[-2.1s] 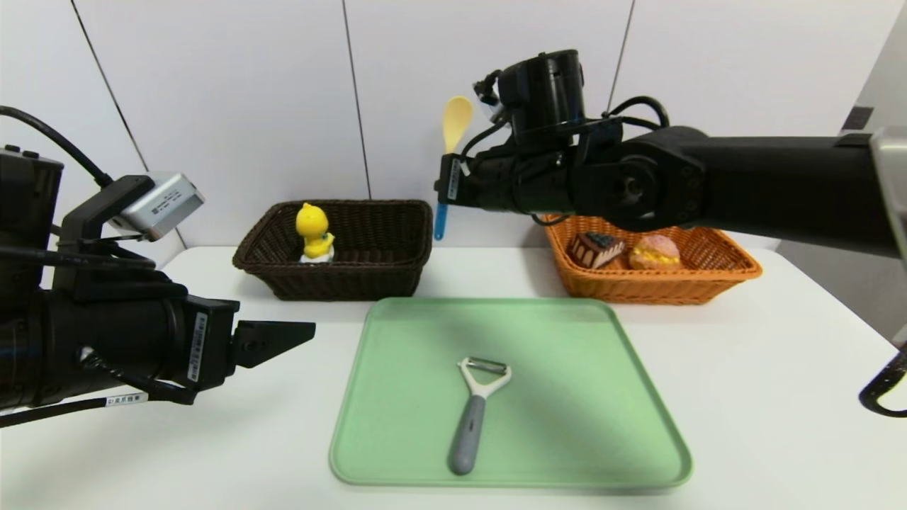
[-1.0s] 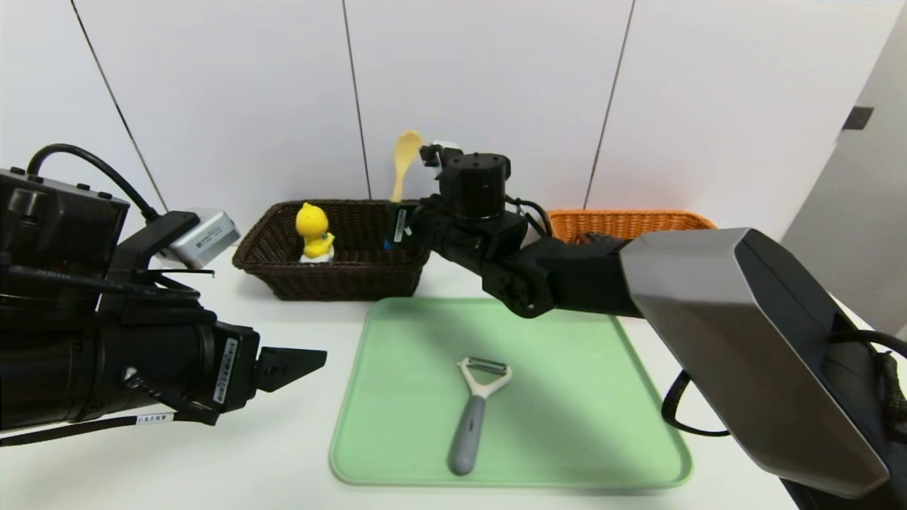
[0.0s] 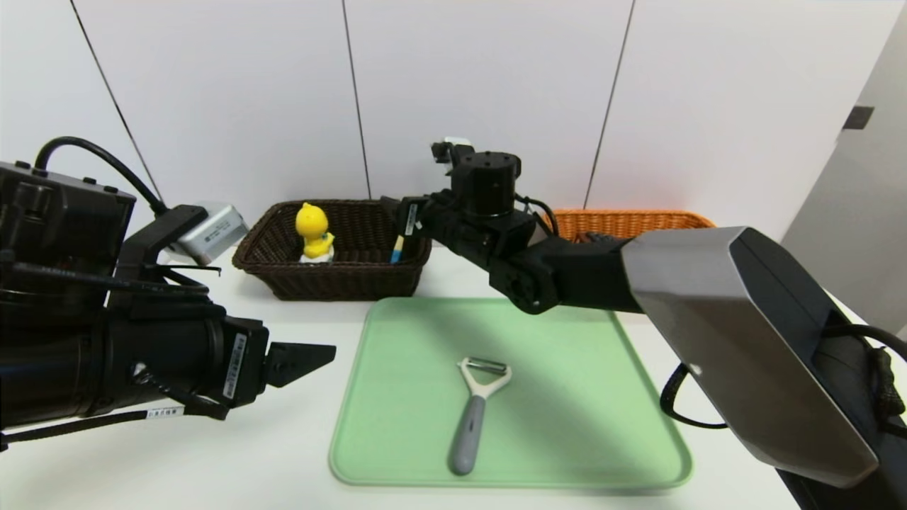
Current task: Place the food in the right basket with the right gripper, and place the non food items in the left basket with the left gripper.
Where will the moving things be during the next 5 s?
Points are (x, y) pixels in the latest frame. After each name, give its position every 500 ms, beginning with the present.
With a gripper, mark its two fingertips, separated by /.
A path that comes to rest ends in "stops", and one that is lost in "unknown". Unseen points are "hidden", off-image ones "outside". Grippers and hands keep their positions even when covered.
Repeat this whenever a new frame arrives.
robot's left gripper: (258, 328)/(330, 349) (283, 271)/(357, 288) (328, 282)/(411, 299) (384, 333)/(471, 361) (414, 373)/(499, 409) (427, 390)/(513, 429) (443, 392)/(526, 430) (445, 402)/(525, 437) (437, 409)/(515, 440) (452, 419)/(502, 438) (471, 428)/(482, 433)
robot's right gripper: (387, 197)/(427, 195) (430, 121)/(486, 126) (596, 194)/(669, 192) (773, 310)/(870, 316) (768, 326)/(853, 334) (739, 294)/(819, 298) (724, 287)/(802, 292) (715, 297)/(792, 303) stops

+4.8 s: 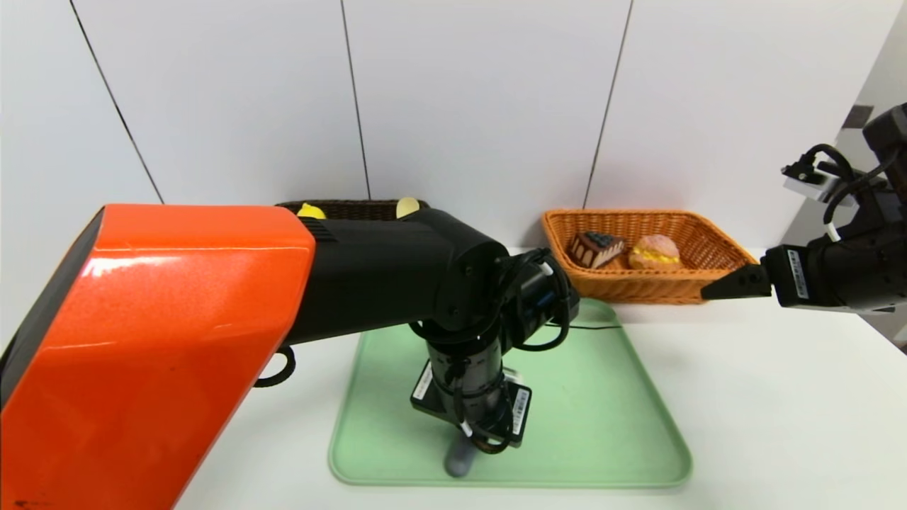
peeler with grey handle: (479, 414) (483, 406) (489, 341) (437, 221) (360, 172) (361, 209) (361, 231) (361, 239) (362, 245) stops
robot's left gripper: (467, 426)/(485, 433) (475, 421)/(486, 425) (502, 365)/(514, 368) (417, 226)/(429, 225) (359, 183)/(368, 181) (367, 220)/(375, 218) (361, 242)/(369, 241) (354, 248)/(378, 244) (340, 226)/(383, 217) (207, 133)/(286, 114) outside
robot's right gripper: (715, 299)/(793, 304) (715, 296)/(793, 300) (713, 298)/(791, 302) (707, 284)/(783, 288) (691, 281)/(763, 286) (684, 287)/(756, 290) (676, 290)/(747, 292) (675, 292)/(746, 295) (680, 289)/(751, 292) (715, 282)/(799, 280) (816, 277)/outside

